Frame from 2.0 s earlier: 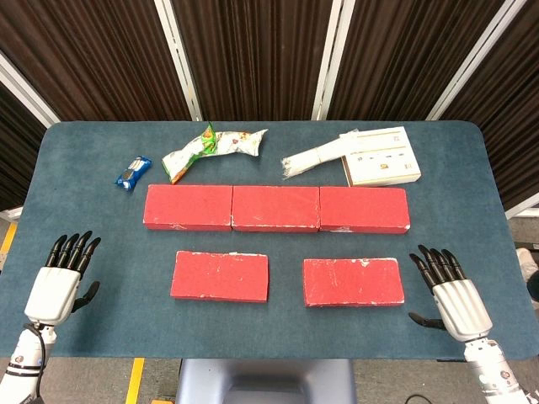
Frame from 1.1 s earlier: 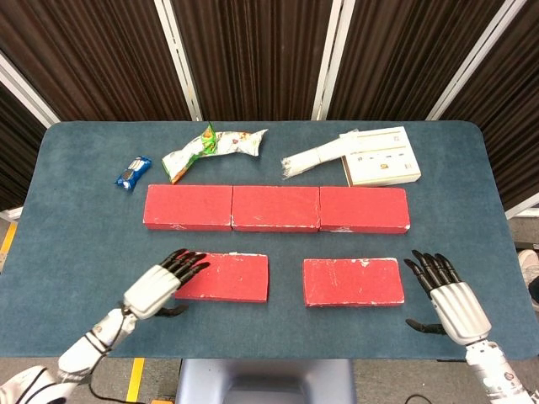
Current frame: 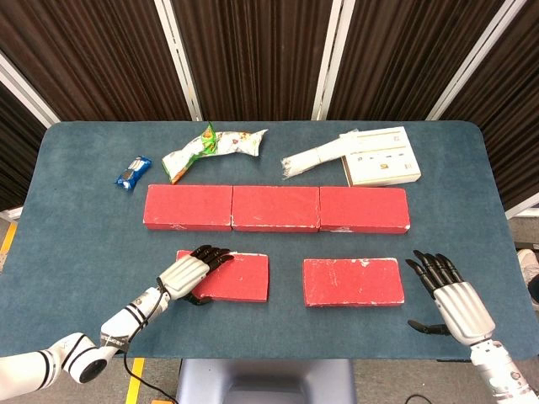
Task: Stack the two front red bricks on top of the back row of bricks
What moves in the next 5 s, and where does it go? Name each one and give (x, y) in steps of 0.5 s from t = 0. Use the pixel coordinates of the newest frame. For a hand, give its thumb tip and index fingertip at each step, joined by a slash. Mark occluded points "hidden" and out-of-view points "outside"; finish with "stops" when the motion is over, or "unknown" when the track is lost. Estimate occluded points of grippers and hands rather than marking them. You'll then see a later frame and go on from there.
red brick: (220, 276) (220, 273) (214, 262) (214, 214) (224, 183) (229, 195) (228, 199) stops
left robot hand: (211, 299)/(233, 257) (208, 295)/(230, 252) (203, 286)/(222, 239) (201, 242)/(219, 192) (215, 207)/(231, 160) (220, 217)/(237, 173) (219, 221)/(236, 176) (216, 222)/(234, 178) (215, 222)/(232, 179) stops
right robot hand: (408, 322)/(407, 260) (408, 322)/(406, 260) (407, 323)/(404, 261) (410, 318)/(408, 257) (414, 306)/(416, 246) stops

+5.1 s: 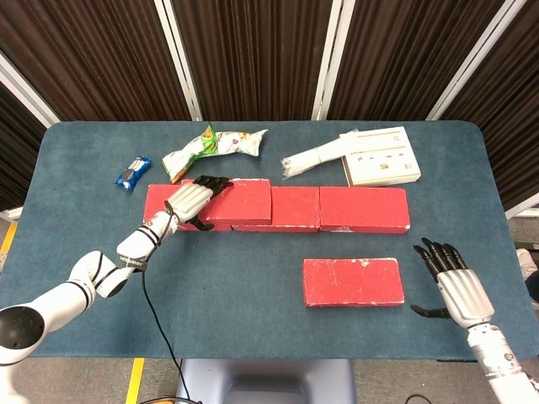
red brick: (353, 282) (353, 282) (353, 282) (353, 282) (352, 276) (346, 228) (337, 191) (328, 194) (321, 200) stops
left robot hand: (213, 226)/(233, 183) (187, 240)/(207, 195) (127, 279)/(135, 233) (115, 290)/(120, 244) (115, 290)/(120, 244) (112, 287)/(118, 242) (108, 282)/(113, 237) stops
right robot hand: (411, 306)/(414, 246) (396, 313)/(393, 253) (362, 311)/(351, 254) (342, 309)/(328, 255) (337, 299)/(327, 248) (333, 254)/(321, 203) (321, 215)/(309, 166) (314, 216)/(301, 170) (308, 222)/(296, 176) stops

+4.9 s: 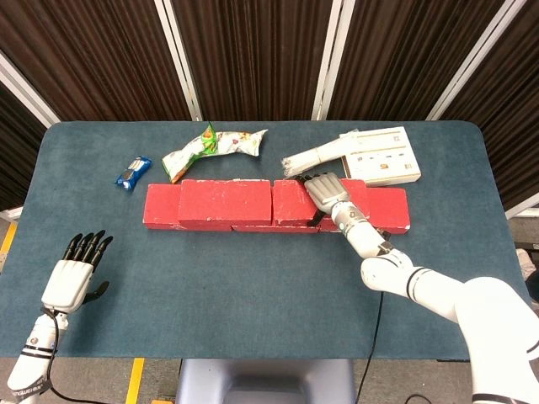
right robot hand: (307, 224)/(296, 177) (308, 224)/(297, 176) (307, 225)/(298, 177) (308, 226)/(296, 179) (309, 226)/(296, 179) (310, 224)/(298, 176) (346, 218)/(337, 165) (381, 217)/(380, 180) (379, 216)/(381, 194) (369, 214)/(370, 195) (367, 214)/(366, 186)

